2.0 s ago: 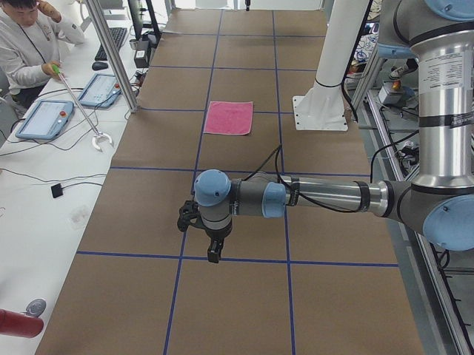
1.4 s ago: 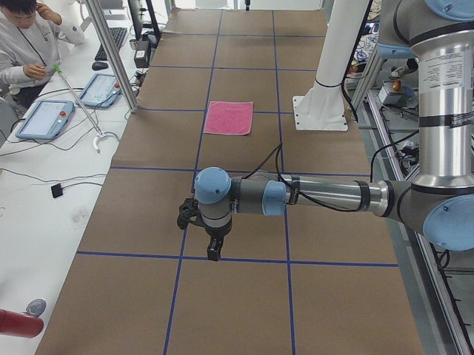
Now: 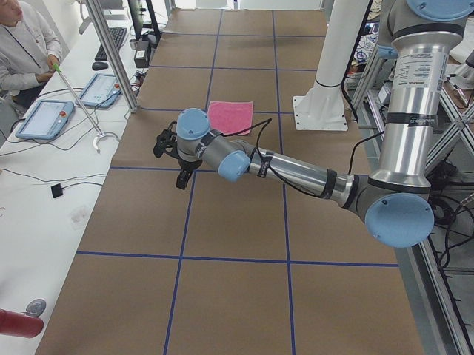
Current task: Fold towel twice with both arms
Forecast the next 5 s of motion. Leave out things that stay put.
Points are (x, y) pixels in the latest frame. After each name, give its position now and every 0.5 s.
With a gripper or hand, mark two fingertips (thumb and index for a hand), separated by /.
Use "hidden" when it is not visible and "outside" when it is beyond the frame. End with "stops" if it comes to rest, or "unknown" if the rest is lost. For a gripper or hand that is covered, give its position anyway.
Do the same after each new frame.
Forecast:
hand on the left: (50, 72)/(53, 75) (46, 80)/(48, 82) (41, 87)/(43, 90) (40, 89)/(41, 92) (40, 89)/(42, 92) (41, 87)/(44, 90) (42, 86)/(45, 88) (48, 76)/(51, 78) (49, 75)/(52, 77) (47, 80)/(49, 82) (47, 81)/(49, 83)
hand on the right: (52, 67)/(56, 70) (44, 49)/(45, 48) (36, 30)/(35, 26) (35, 26)/(34, 20) (38, 32)/(38, 27) (41, 50)/(43, 49) (44, 68)/(49, 71) (44, 69)/(50, 72) (46, 70)/(52, 73) (50, 73)/(54, 75) (50, 73)/(54, 75)
robot's left gripper: (183, 186)/(194, 165) (201, 164)/(209, 144) (218, 150)/(221, 130) (232, 137)/(232, 119) (245, 131)/(242, 114) (251, 133)/(247, 117) (249, 135)/(245, 122) (248, 134)/(245, 125) (247, 134)/(245, 128) stops
robot's right gripper: (233, 2)/outside (233, 8)/(234, 7) (234, 23)/(236, 22) (237, 42)/(241, 42) (239, 60)/(245, 60) (243, 75)/(250, 76) (243, 78)/(251, 79) stops

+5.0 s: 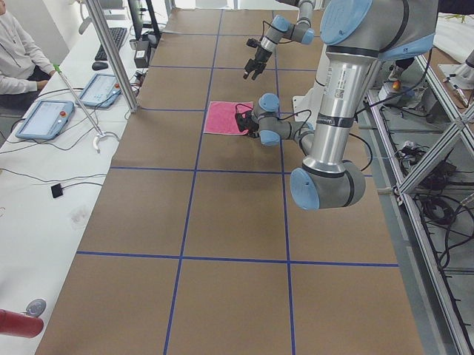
hand on the right: (50, 73)/(54, 75) (50, 74)/(53, 75) (49, 75)/(52, 77) (45, 72)/(48, 75) (29, 50)/(30, 47) (13, 28)/(11, 20) (8, 24)/(6, 18) (6, 24)/(2, 19) stops
robot's right gripper: (244, 79)/(252, 79) (244, 80)/(251, 80) (243, 90)/(250, 90) (243, 98)/(250, 97) (247, 101)/(254, 100) stops

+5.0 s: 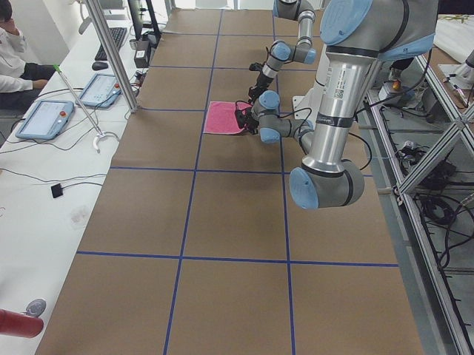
pink and grey towel: (229, 118) (229, 118) (229, 117) (231, 115) (234, 113) (236, 111) (235, 110) stops
hand on the right: (6, 26)/(2, 21) (6, 26)/(2, 21) (6, 25)/(2, 20) (6, 25)/(2, 20) (6, 25)/(2, 20) (6, 25)/(2, 20) (6, 25)/(2, 20) (23, 46)/(22, 44) (46, 75)/(50, 78) stops
robot's left gripper: (246, 128)/(246, 128) (246, 128)/(246, 128) (247, 128)/(247, 127) (249, 118)/(249, 118) (254, 108)/(254, 108) (249, 110)/(249, 110) (238, 113)/(238, 113) (232, 115)/(232, 115) (231, 118)/(231, 118) (230, 119)/(230, 119) (229, 123)/(225, 112)
robot's right gripper: (249, 103)/(252, 102) (249, 103)/(251, 102) (249, 101)/(249, 101) (251, 91)/(251, 91) (257, 83)/(257, 83) (246, 84)/(246, 84) (236, 86)/(236, 86) (234, 88)/(234, 88) (233, 88)/(233, 88) (232, 89)/(232, 89) (224, 86)/(229, 86)

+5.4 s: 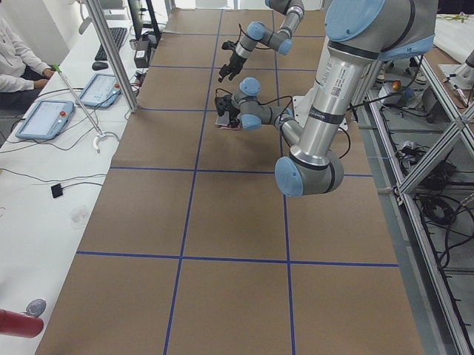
pink and grey towel: (231, 112) (231, 112) (231, 112) (231, 112) (231, 112) (231, 112) (231, 112) (231, 112) (231, 113) (230, 118) (229, 123)
robot's left gripper: (229, 125)/(224, 109) (233, 127)/(229, 112) (237, 129)/(233, 114) (239, 129)/(235, 116) (238, 129)/(235, 119) (238, 131)/(236, 122) (239, 131)/(236, 123) (239, 129)/(236, 123) (238, 128)/(237, 125) (236, 127)/(236, 127) (229, 130)/(229, 130)
robot's right gripper: (219, 82)/(229, 80) (214, 74)/(222, 70) (210, 60)/(214, 53) (207, 46)/(209, 39) (206, 39)/(208, 32) (205, 37)/(207, 29) (205, 37)/(207, 29) (205, 37)/(207, 29) (205, 36)/(207, 29) (206, 32)/(207, 25) (217, 18)/(215, 10)

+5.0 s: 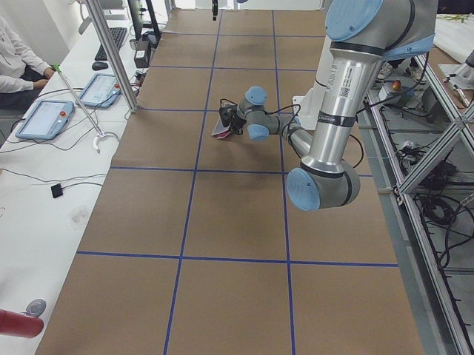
robot's left gripper: (229, 130)/(229, 130) (223, 134)/(223, 134) (223, 132)/(223, 132) (229, 120)/(229, 120) (237, 112)/(237, 112) (237, 110)/(237, 110) (236, 111)/(236, 110) (236, 112)/(235, 105) (237, 113)/(236, 99) (231, 118)/(234, 106) (215, 143)/(224, 132)
robot's right gripper: (217, 18)/(215, 10) (232, 8)/(230, 2) (237, 7)/(236, 1) (238, 7)/(236, 1) (238, 7)/(236, 2) (237, 7)/(236, 1) (237, 7)/(236, 1) (237, 7)/(235, 1) (238, 8)/(237, 2) (240, 9)/(239, 3) (242, 10)/(241, 4)

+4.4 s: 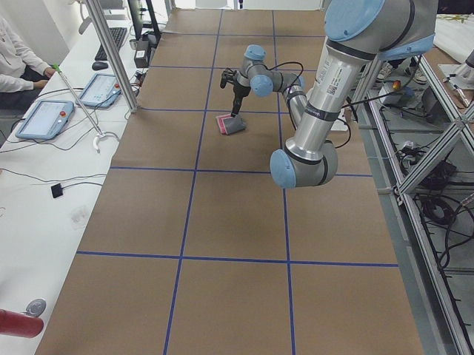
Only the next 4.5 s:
robot's left gripper: (232, 116)/(235, 104) (218, 138)/(226, 128) (201, 181)/(215, 167) (210, 234)/(223, 214) (223, 256)/(232, 233) (229, 257)/(237, 232) stops

